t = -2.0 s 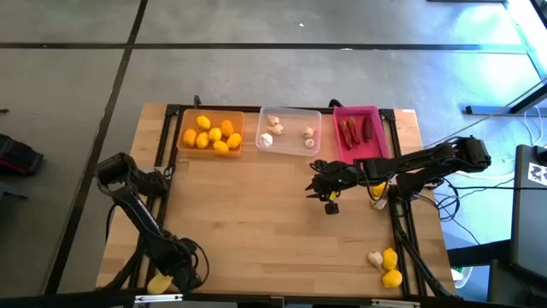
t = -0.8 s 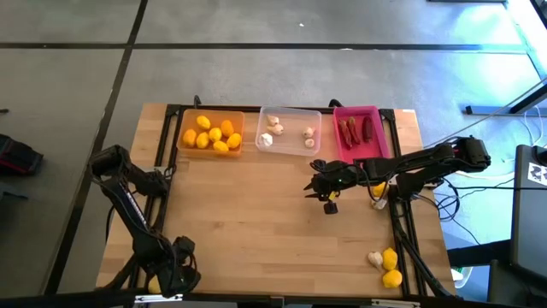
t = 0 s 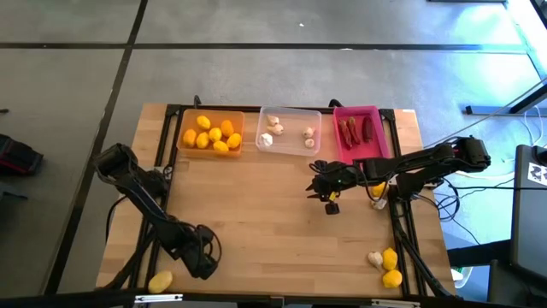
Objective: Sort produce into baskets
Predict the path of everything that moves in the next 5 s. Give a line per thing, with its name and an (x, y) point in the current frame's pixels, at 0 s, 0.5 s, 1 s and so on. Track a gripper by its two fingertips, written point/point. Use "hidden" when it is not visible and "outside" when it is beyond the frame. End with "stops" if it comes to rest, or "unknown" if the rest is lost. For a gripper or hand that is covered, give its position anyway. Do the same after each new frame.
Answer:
robot's left gripper: (194, 255)/(202, 264) (195, 250)/(205, 259) (191, 253)/(206, 266) (177, 269)/(191, 283) (167, 273)/(180, 288) (163, 271)/(178, 284) (164, 268)/(180, 281) (157, 273)/(174, 285) (153, 274)/(169, 287) (157, 274)/(172, 287) (169, 264)/(183, 277)

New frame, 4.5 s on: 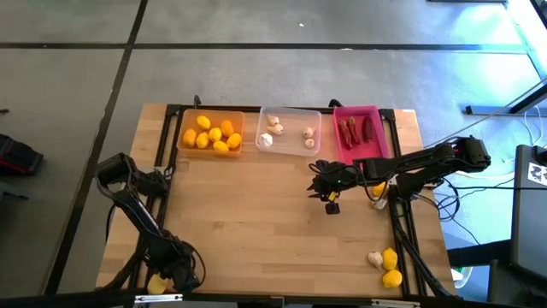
robot's left gripper: (157, 274)/(172, 287) (169, 264)/(183, 277) (166, 264)/(181, 276) (170, 266)/(186, 278) (158, 263)/(173, 276) (186, 247)/(199, 261) (193, 256)/(205, 272) (159, 272)/(175, 285) (152, 275)/(169, 286) (154, 281)/(170, 292) (150, 275)/(166, 284)

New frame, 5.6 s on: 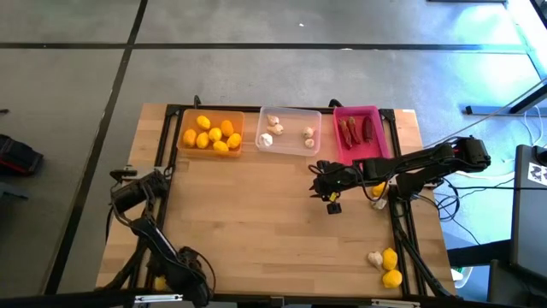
pale yellow potato: (162, 281) hidden hidden hidden hidden hidden hidden hidden hidden hidden (225, 133)
robot's left gripper: (160, 274)/(171, 281) (187, 262)/(196, 272) (214, 216)/(223, 226) (228, 168)/(236, 179) (217, 137)/(226, 147) (224, 126)/(233, 133) (222, 126)/(231, 132) (220, 125)/(232, 132) (228, 129)/(239, 139) (239, 146)/(250, 156) (247, 158)/(256, 169)
robot's right gripper: (311, 196)/(310, 190) (318, 199)/(317, 193) (320, 198)/(319, 192) (324, 194)/(323, 188) (323, 187)/(323, 181) (321, 175)/(322, 169) (318, 172)/(320, 166) (317, 173)/(319, 167) (320, 174)/(322, 169) (339, 190)/(342, 181) (361, 203)/(365, 194)

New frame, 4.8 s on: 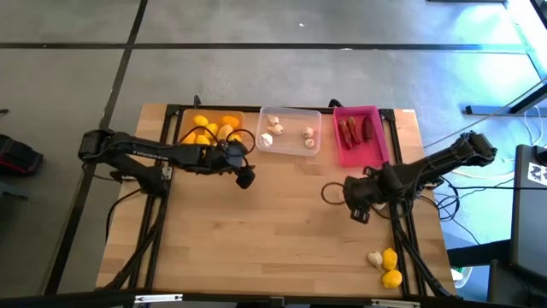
robot's right gripper: (353, 203)/(356, 194) (369, 204)/(374, 196) (376, 205)/(382, 198) (375, 206)/(381, 199) (376, 208)/(381, 200) (377, 210)/(382, 202) (380, 213)/(385, 205) (385, 211)/(386, 208) (375, 206)/(376, 205) (371, 203)/(372, 202) (375, 213)/(380, 203)

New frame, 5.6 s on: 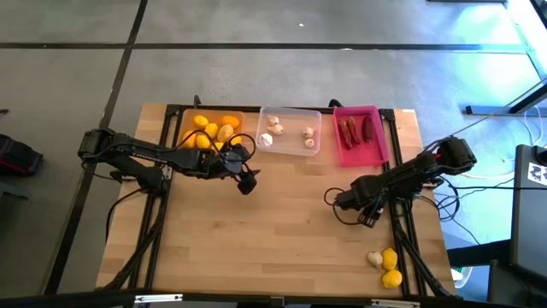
robot's right gripper: (377, 215)/(382, 205) (375, 210)/(378, 204) (354, 197)/(356, 190) (334, 172)/(336, 165) (320, 149)/(323, 142) (314, 144)/(317, 138) (312, 148)/(317, 137) (315, 149)/(320, 138) (337, 180)/(340, 166) (359, 196)/(362, 183) (365, 216)/(367, 202)

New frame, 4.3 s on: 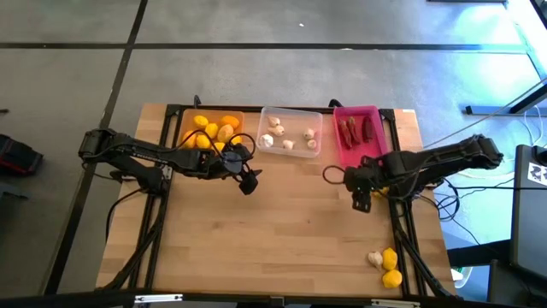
white garlic bulb: (375, 259) (375, 259) (375, 259) hidden hidden hidden hidden hidden (331, 173) (320, 150) (310, 136)
robot's left gripper: (254, 158)/(262, 171) (254, 158)/(262, 171) (254, 158)/(262, 171) (254, 164)/(262, 178) (254, 174)/(262, 187) (256, 174)/(263, 186) (256, 173)/(263, 186) (256, 173)/(263, 186) (255, 168)/(263, 181) (254, 166)/(262, 180) (260, 166)/(264, 182)
robot's right gripper: (352, 196)/(355, 182) (363, 204)/(367, 191) (370, 232)/(373, 218) (377, 260)/(380, 246) (381, 267)/(382, 252) (374, 260)/(375, 245) (374, 248)/(374, 243) (360, 211)/(361, 205) (335, 180)/(337, 174) (319, 151)/(322, 145) (310, 138)/(313, 133)

